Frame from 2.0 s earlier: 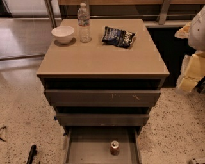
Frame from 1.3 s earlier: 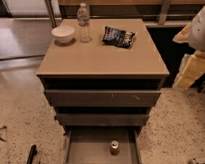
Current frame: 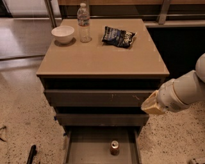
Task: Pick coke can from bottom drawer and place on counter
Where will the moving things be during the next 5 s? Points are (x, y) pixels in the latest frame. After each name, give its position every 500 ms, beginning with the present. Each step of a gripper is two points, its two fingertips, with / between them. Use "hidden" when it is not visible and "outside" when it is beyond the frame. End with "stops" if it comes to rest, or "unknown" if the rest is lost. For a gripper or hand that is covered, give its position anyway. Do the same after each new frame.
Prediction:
robot gripper with yellow fingers: (142, 106)/(142, 109) (140, 110)/(140, 113) (135, 121)/(135, 124) (127, 133)/(127, 135) (125, 139)/(125, 141) (126, 141)/(125, 144) (127, 144)/(126, 148) (125, 147)/(125, 150) (124, 147)/(124, 150) (124, 147)/(124, 151) (123, 146)/(122, 152)

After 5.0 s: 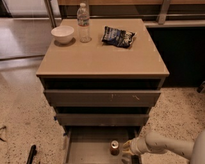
robot gripper with yellow fingers: (123, 146)/(122, 152) (123, 140)/(121, 157) (120, 139)/(119, 156) (118, 138)/(115, 154) (115, 137)/(113, 154) (113, 138)/(112, 154) (112, 140)/(111, 153) (112, 140)/(111, 153) (113, 139)/(112, 152) (113, 139)/(113, 151) (114, 138)/(113, 151)

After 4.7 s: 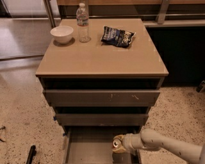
red coke can: (116, 146) (116, 146) (117, 145) (118, 142) (119, 138) (120, 135) (119, 131) (120, 123) (123, 109) (126, 96) (128, 87)
robot gripper with yellow fingers: (114, 138)/(113, 151) (114, 138)/(113, 151) (113, 137)/(113, 151) (114, 134)/(113, 147) (115, 129)/(114, 142) (116, 125)/(115, 139) (115, 121)/(114, 135) (115, 112)/(114, 127) (119, 98)/(117, 112) (122, 84)/(119, 98) (125, 75)/(122, 88)

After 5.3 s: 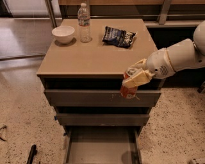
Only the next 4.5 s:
red coke can: (130, 83) (127, 70) (123, 57) (119, 47) (118, 47) (118, 49) (118, 52) stops
robot gripper with yellow fingers: (127, 70)/(123, 84) (125, 56)/(120, 70) (121, 44)/(116, 56) (117, 34)/(112, 45) (116, 35)/(111, 45) (116, 37)/(111, 47) (116, 40)/(111, 50) stops

